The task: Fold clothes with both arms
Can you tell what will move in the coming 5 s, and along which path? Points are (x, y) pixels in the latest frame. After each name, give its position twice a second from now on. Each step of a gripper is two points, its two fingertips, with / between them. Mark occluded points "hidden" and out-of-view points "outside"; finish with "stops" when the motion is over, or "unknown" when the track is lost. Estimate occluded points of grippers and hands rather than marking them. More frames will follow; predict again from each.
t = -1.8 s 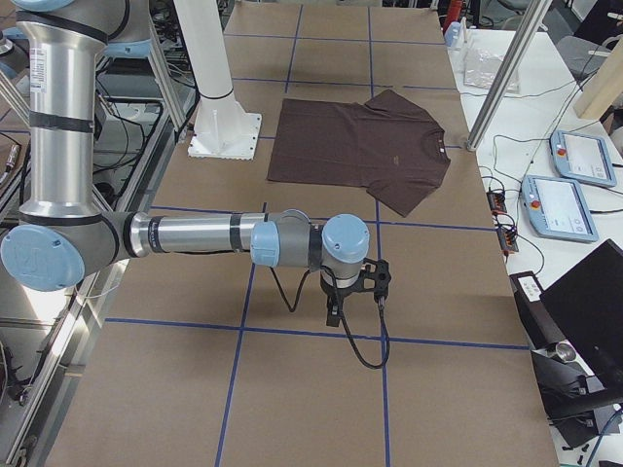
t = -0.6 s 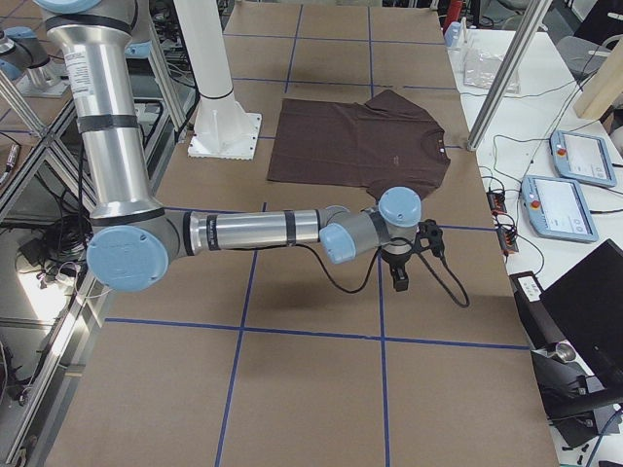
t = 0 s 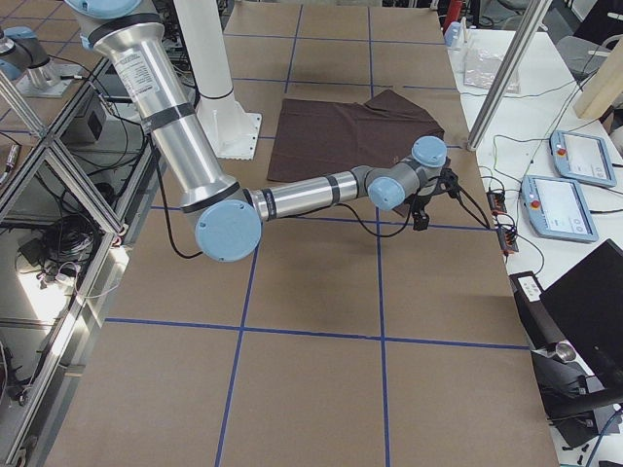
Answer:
robot's right gripper: (407, 205)/(416, 229) (408, 190)/(413, 210) (403, 197)/(407, 217) (400, 202)/(404, 222) (399, 204)/(403, 221) (400, 210)/(402, 217) (405, 199)/(406, 201) (409, 171)/(410, 171) (404, 151)/(404, 151) (401, 147)/(403, 152) (396, 137)/(400, 152)

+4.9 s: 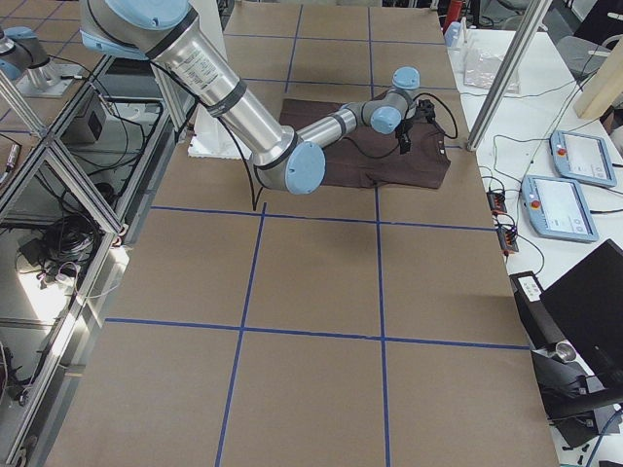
robot's left gripper: outside (385, 17)/(384, 24) (383, 60)/(385, 68) (389, 77)/(392, 86) (388, 85)/(391, 95) (388, 87)/(390, 95) (389, 89)/(391, 94) (392, 92)/(392, 93) (399, 94)/(399, 94) (397, 107)/(397, 107) (395, 116)/(395, 116)
robot's right gripper: (397, 139)/(402, 153) (384, 138)/(386, 157) (375, 146)/(375, 166) stops

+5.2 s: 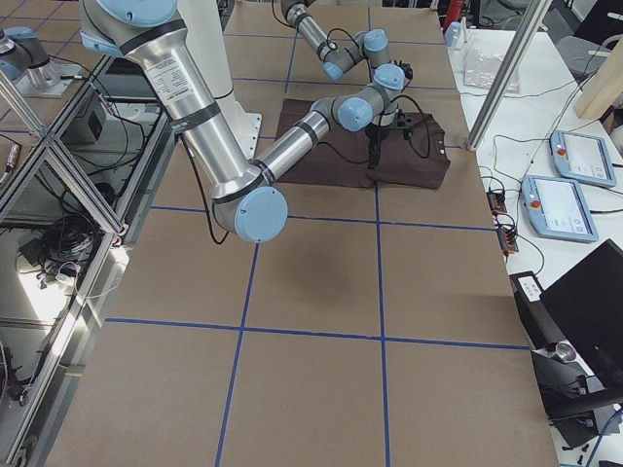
robot's left gripper: (394, 117)/(394, 118) (390, 112)/(393, 118) (374, 91)/(375, 100) (368, 83)/(368, 92) (368, 83)/(367, 91) (368, 83)/(367, 91) (368, 83)/(367, 91) (368, 83)/(367, 91) (367, 83)/(367, 91) (339, 83)/(341, 90) (295, 92)/(300, 101)
robot's right gripper: (371, 149)/(371, 168) (367, 152)/(367, 172) (339, 156)/(335, 176) (304, 161)/(296, 179) (285, 170)/(277, 187) (277, 172)/(269, 189) (274, 172)/(266, 188) (271, 177)/(268, 183) (269, 178)/(269, 178) (272, 167)/(272, 168) (277, 159)/(277, 160)

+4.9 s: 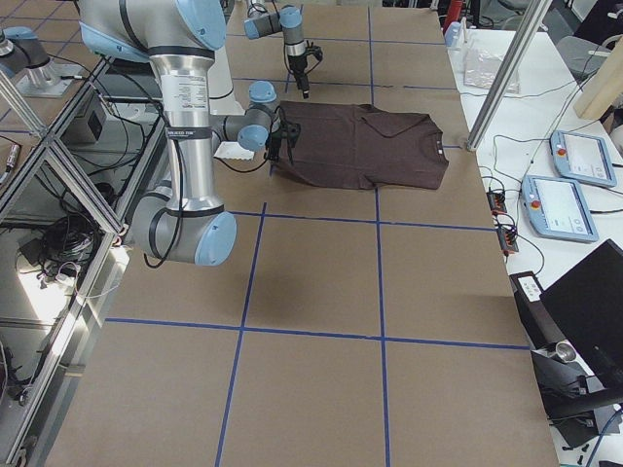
dark brown T-shirt: (355, 147) (355, 147) (355, 147) (355, 147) (355, 146) (354, 145) (348, 143) (342, 142) (343, 141) (352, 140) (362, 139)
robot's left gripper: (302, 90)/(307, 98) (282, 96)/(288, 105) (281, 97)/(287, 106) (282, 98)/(287, 106) (284, 102)/(286, 105) (284, 102)/(284, 102) (278, 86)/(278, 87) (263, 74)/(263, 74) (281, 68)/(281, 68) (325, 68)/(325, 68) (360, 75)/(360, 75)
robot's right gripper: (276, 160)/(276, 161) (278, 157)/(278, 158) (278, 157)/(278, 157) (278, 157)/(278, 157) (279, 157)/(279, 157) (279, 156)/(279, 157) (270, 144)/(269, 144) (256, 133)/(256, 134) (285, 131)/(285, 132) (335, 141)/(335, 142) (371, 152)/(371, 153)

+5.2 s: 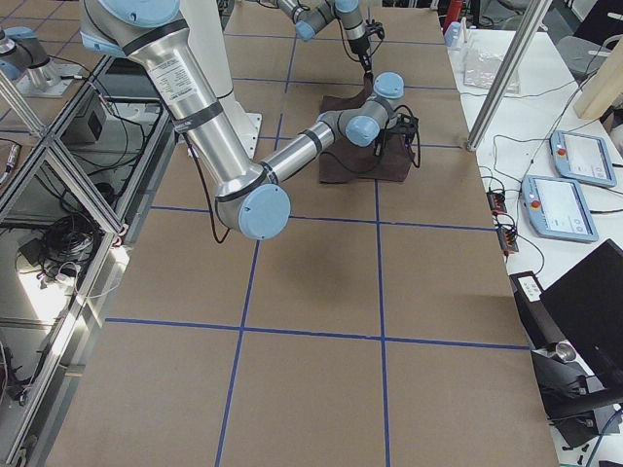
dark brown T-shirt: (365, 138) (368, 139) (369, 140) (369, 142) (369, 143) (369, 144) (369, 144) (369, 144) (369, 144) (364, 146) (355, 150)
robot's left gripper: (369, 76)/(369, 77) (386, 84)/(386, 85) (390, 91)/(390, 92) (392, 92)/(393, 93) (392, 91)/(395, 95) (391, 85)/(396, 95) (389, 83)/(395, 92) stops
robot's right gripper: (379, 155)/(379, 156) (394, 162)/(394, 163) (399, 171)/(399, 172) (400, 170)/(399, 171) (400, 164)/(398, 171) (388, 154)/(383, 175) (350, 165)/(345, 184) (337, 167)/(333, 185) (333, 169)/(329, 186) (330, 177)/(329, 180) (313, 176)/(313, 176)

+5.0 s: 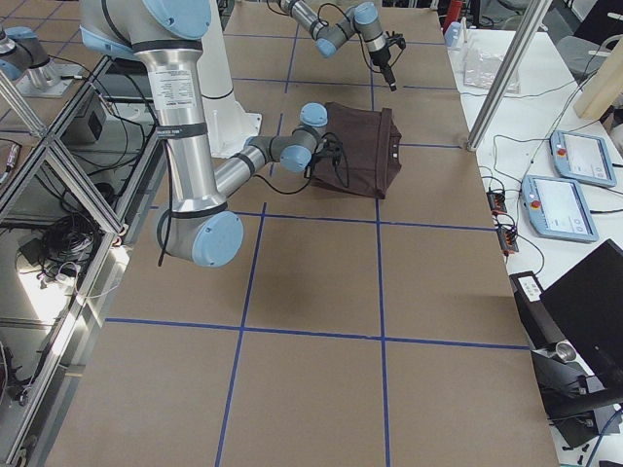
dark brown T-shirt: (354, 150) (329, 158) (304, 167) (291, 171) (291, 171) (291, 171) (291, 171) (292, 171) (295, 169) (308, 161) (327, 152)
robot's left gripper: (388, 81)/(393, 90) (385, 84)/(390, 93) (375, 86)/(381, 93) (323, 98)/(330, 105) (293, 117)/(300, 125) (295, 119)/(302, 126) (297, 120)/(302, 124) (303, 120)/(303, 120) (309, 118)/(309, 118) (331, 110)/(331, 110) (362, 106)/(362, 106)
robot's right gripper: (309, 176)/(309, 177) (246, 175)/(246, 175) (236, 160)/(233, 170) (273, 140)/(266, 161) (290, 136)/(283, 158) (292, 133)/(285, 155) (292, 133)/(285, 155) (292, 133)/(285, 155) (293, 134)/(286, 156) (294, 132)/(287, 154) (298, 132)/(291, 154)

